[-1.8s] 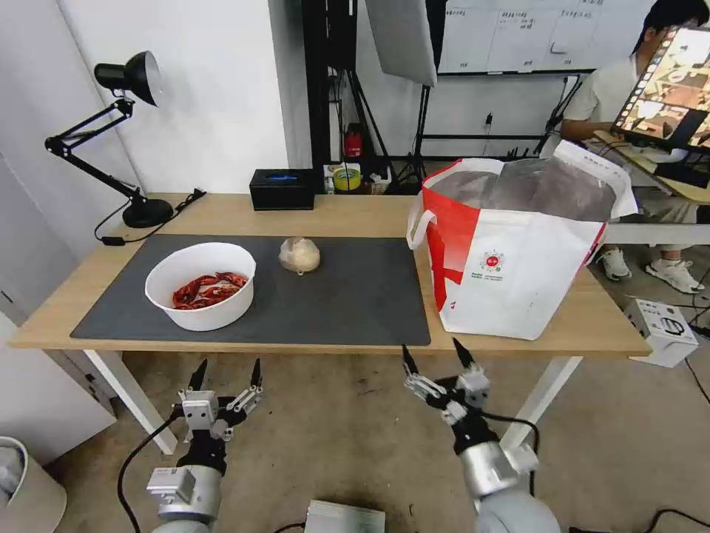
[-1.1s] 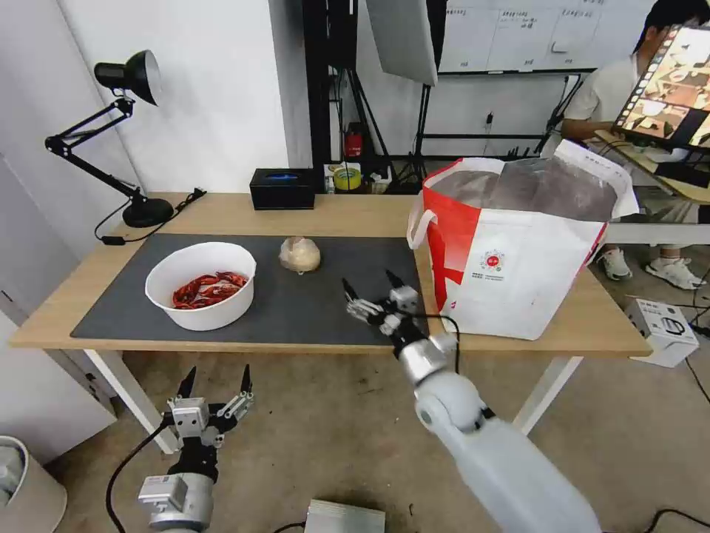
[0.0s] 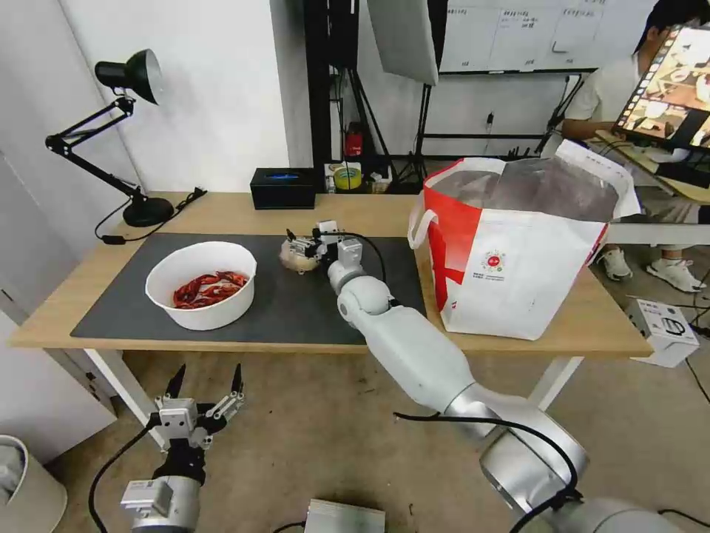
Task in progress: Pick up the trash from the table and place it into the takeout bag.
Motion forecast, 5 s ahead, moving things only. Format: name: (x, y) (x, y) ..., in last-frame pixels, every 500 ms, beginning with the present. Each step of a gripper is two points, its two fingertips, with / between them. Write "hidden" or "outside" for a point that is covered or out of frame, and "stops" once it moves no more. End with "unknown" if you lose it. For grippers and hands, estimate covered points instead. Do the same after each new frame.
crumpled beige plastic wad: (300, 255) (300, 255) (299, 255) (296, 254) (297, 253) (294, 243) (329, 258) (363, 274) (398, 289) (468, 255) (534, 194)
robot's left gripper: (182, 369)/(240, 366) (192, 372)/(248, 370) (194, 375)/(250, 373) (194, 375)/(249, 373) (195, 374)/(251, 372) (188, 372)/(244, 370) (189, 370)/(245, 370) (196, 368)/(251, 369) (202, 366)/(257, 368) (206, 364)/(261, 366) (209, 361)/(263, 363)
robot's right gripper: (326, 224)/(289, 231) (325, 233)/(290, 242) (324, 249)/(290, 260) (314, 255)/(292, 262) (305, 258)/(301, 259) (302, 248)/(301, 248) (322, 241)/(321, 241) (365, 280)/(364, 281) (411, 300)/(410, 301) (476, 282)/(475, 283) (556, 162)/(555, 162)

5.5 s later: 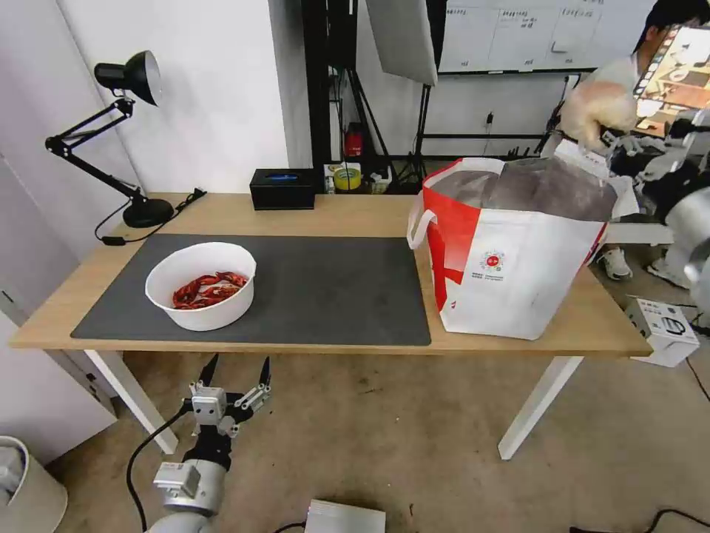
crumpled beige plastic wad: (597, 113) (581, 147) (566, 171) (548, 170) hidden hidden hidden hidden hidden hidden hidden
robot's left gripper: (216, 357)/(269, 359) (218, 356)/(272, 358) (221, 351)/(275, 353) (213, 351)/(268, 352) (213, 351)/(267, 352) (213, 351)/(267, 352) (205, 350)/(259, 350) (201, 353)/(256, 353) (212, 357)/(266, 358) (208, 352)/(262, 353) (214, 349)/(267, 352)
robot's right gripper: (602, 125)/(601, 125) (590, 154)/(588, 154) (570, 180)/(568, 180) (572, 175)/(548, 170) (581, 169)/(533, 158) (562, 144)/(512, 144) (524, 158)/(473, 164) (525, 231)/(473, 244) (540, 299)/(487, 304) (510, 343)/(459, 345) (480, 352)/(429, 355)

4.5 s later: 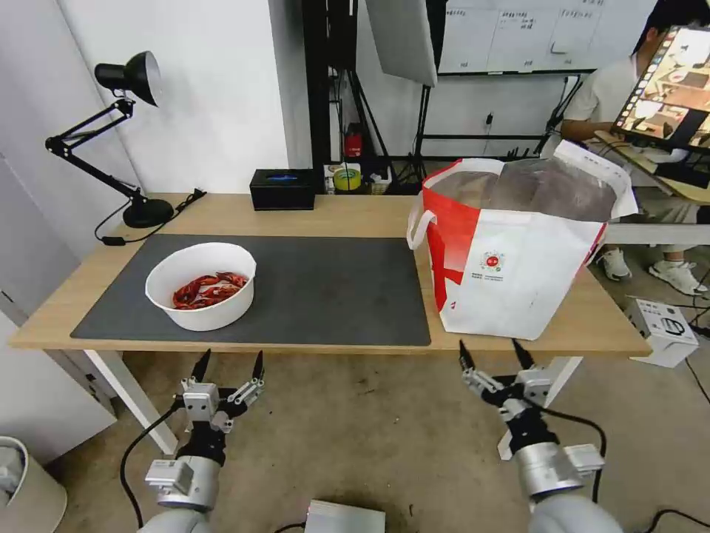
robot's left gripper: (208, 352)/(262, 353) (214, 349)/(267, 352) (220, 348)/(272, 351) (219, 349)/(272, 353) (185, 311)/(240, 314) (147, 242)/(198, 247) (98, 243)/(149, 246) (121, 257)/(166, 256) (131, 265)/(174, 264) (139, 272)/(181, 271) (150, 277)/(186, 276)
robot's right gripper: (510, 343)/(459, 345) (480, 352)/(429, 355) stops

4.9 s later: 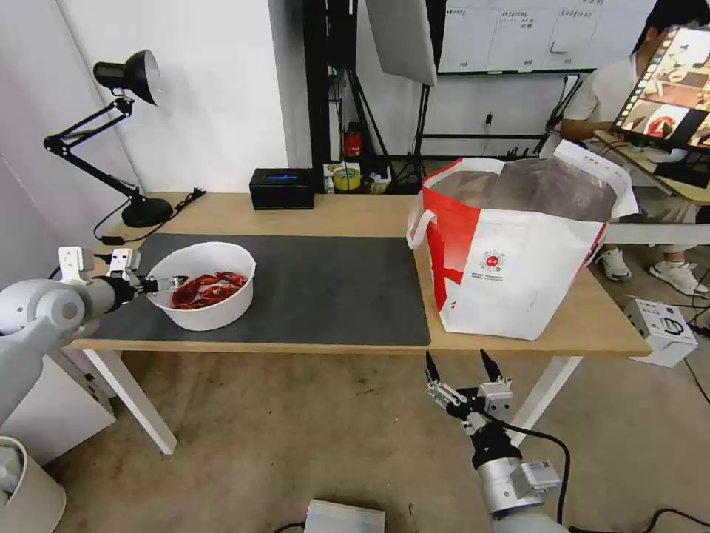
white bowl of crayfish shells: (201, 285) (205, 288) (208, 290) (212, 294) (222, 295) (252, 279) (295, 250) (346, 207) (408, 168) (502, 147) (546, 143)
robot's left gripper: (148, 277)/(186, 276) (166, 276)/(184, 276) (176, 279)/(176, 279) (177, 283)/(177, 283) (185, 278)/(185, 278) (213, 263)/(213, 263) (258, 229)/(258, 229) (316, 190)/(316, 189) (364, 126)/(364, 126) (450, 113)/(450, 113) (498, 113)/(498, 113)

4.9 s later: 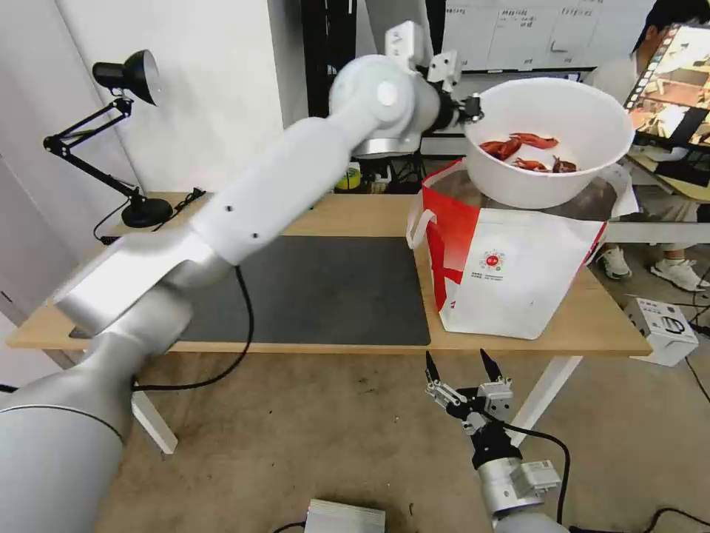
white bowl of crayfish shells: (547, 142) (544, 148) (541, 164) (540, 182) hidden hidden hidden hidden hidden hidden hidden
robot's left gripper: (488, 114)/(489, 114) (501, 106)/(501, 106) (481, 145)/(481, 145) (483, 160)/(484, 160) (471, 163)/(499, 160) (459, 156)/(514, 150) (407, 114)/(458, 116) (298, 145)/(344, 159) (220, 191)/(269, 205) (191, 250)/(243, 256) (197, 304)/(250, 305)

